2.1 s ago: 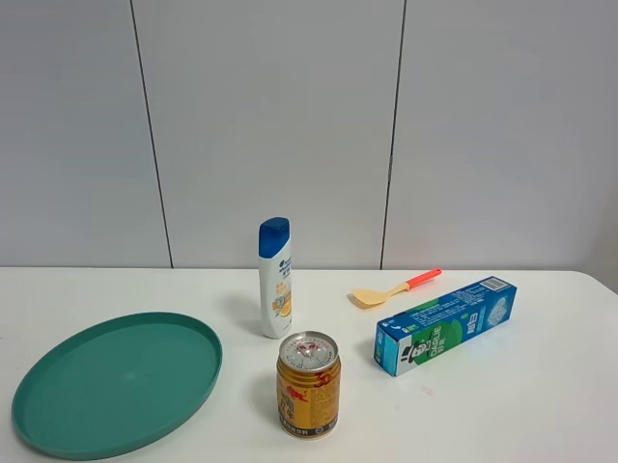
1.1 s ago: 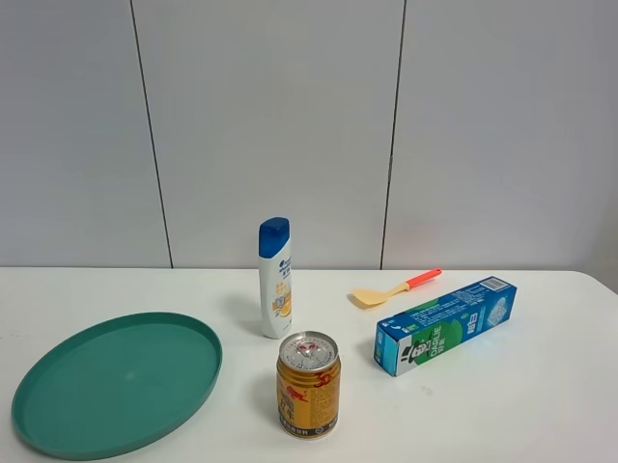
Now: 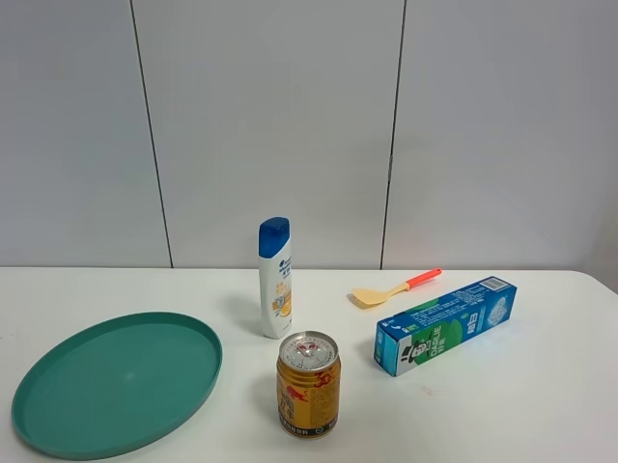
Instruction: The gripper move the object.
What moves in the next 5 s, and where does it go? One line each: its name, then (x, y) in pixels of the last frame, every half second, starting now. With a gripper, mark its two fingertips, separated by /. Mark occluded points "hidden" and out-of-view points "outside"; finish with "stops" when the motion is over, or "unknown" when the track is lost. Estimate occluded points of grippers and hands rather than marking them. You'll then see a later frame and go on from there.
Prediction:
black robot gripper: outside (553, 80)/(604, 122) (470, 130)/(546, 152) (438, 205)/(509, 197) (421, 220)/(470, 201) (425, 214)/(435, 201) (424, 255)/(430, 239) (416, 280)/(424, 264) (406, 294)/(416, 279) (401, 290)/(410, 280) (393, 296)/(401, 283)

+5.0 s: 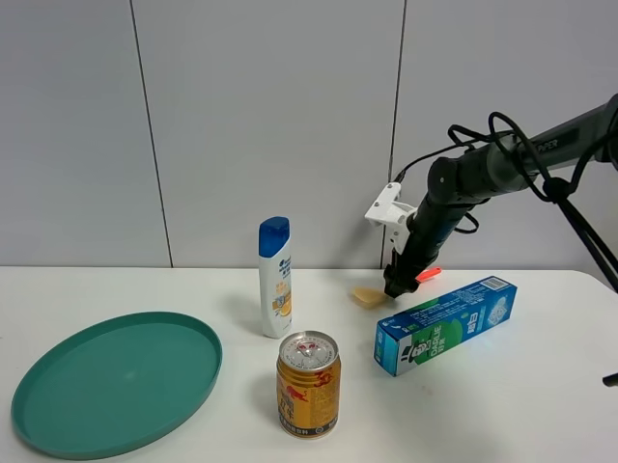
black robot gripper: (392, 296)/(401, 284) (385, 298)/(401, 283) (379, 300)/(409, 283) (385, 284)/(406, 270) (395, 282)/(407, 269) (397, 288)/(408, 274) (395, 293)/(407, 278) (393, 298)/(406, 283) (393, 298)/(403, 284) (394, 295)/(400, 283) (394, 292)/(396, 282)

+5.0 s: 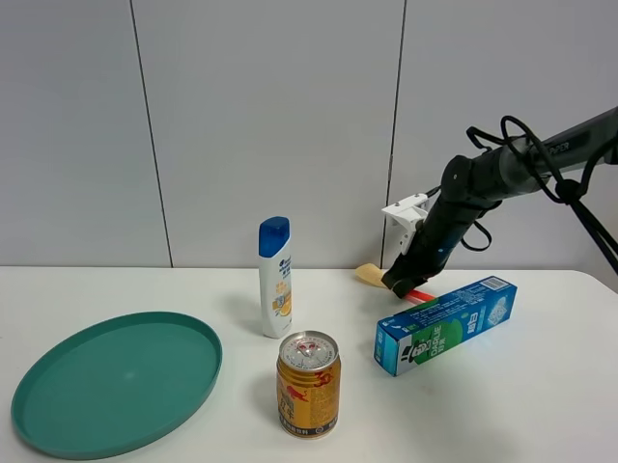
beige spatula with red handle: (395, 285) (379, 237) (359, 168) (246, 109) (124, 200) (103, 284) (114, 346) (116, 361) stops
black robot gripper: (394, 292)/(396, 282) (379, 245)/(381, 234) (357, 175)/(361, 165) (246, 118)/(249, 106) (112, 207)/(119, 195) (78, 307)/(98, 281) (74, 342)/(101, 313) (40, 126)/(81, 106) (151, 105)/(198, 84) (302, 152)/(352, 127) (465, 185)/(506, 160)

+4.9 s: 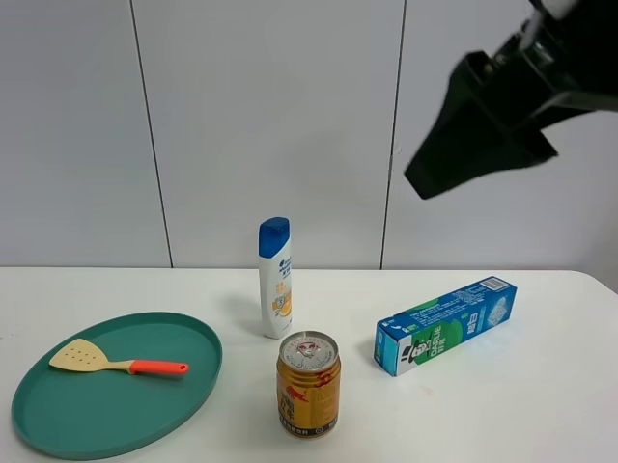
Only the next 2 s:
black robot gripper: (416, 188)/(468, 159) (612, 176)/(616, 164) outside outside outside

